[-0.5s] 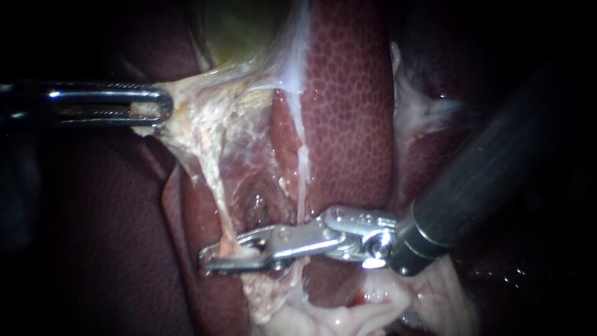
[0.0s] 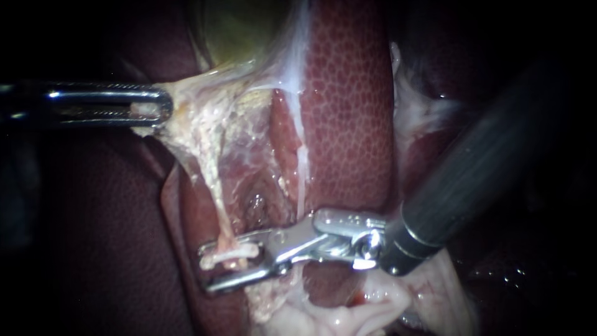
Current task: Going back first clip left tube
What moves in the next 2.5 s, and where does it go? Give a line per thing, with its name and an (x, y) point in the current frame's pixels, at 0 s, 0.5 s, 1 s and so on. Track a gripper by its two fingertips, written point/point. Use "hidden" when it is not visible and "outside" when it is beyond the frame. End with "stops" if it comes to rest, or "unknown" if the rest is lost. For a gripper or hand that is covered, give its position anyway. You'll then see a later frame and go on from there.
white surgical clip: (229, 254) (230, 240) (230, 252) (238, 252) (245, 252) (249, 252)
gallbladder neck with pale duct: (213, 131) (211, 129) (211, 131) (218, 131) (225, 132) (229, 133)
left gripper: (173, 101)/(171, 112) (172, 102)/(170, 113) (170, 102)/(168, 113) (179, 105)/(178, 116) (189, 107)/(187, 119) (195, 109)/(193, 120)
right gripper: (200, 248)/(204, 288) (203, 227)/(214, 278) (239, 200)/(250, 252) (280, 185)/(292, 239) (321, 170)/(334, 226) (345, 161)/(359, 218)

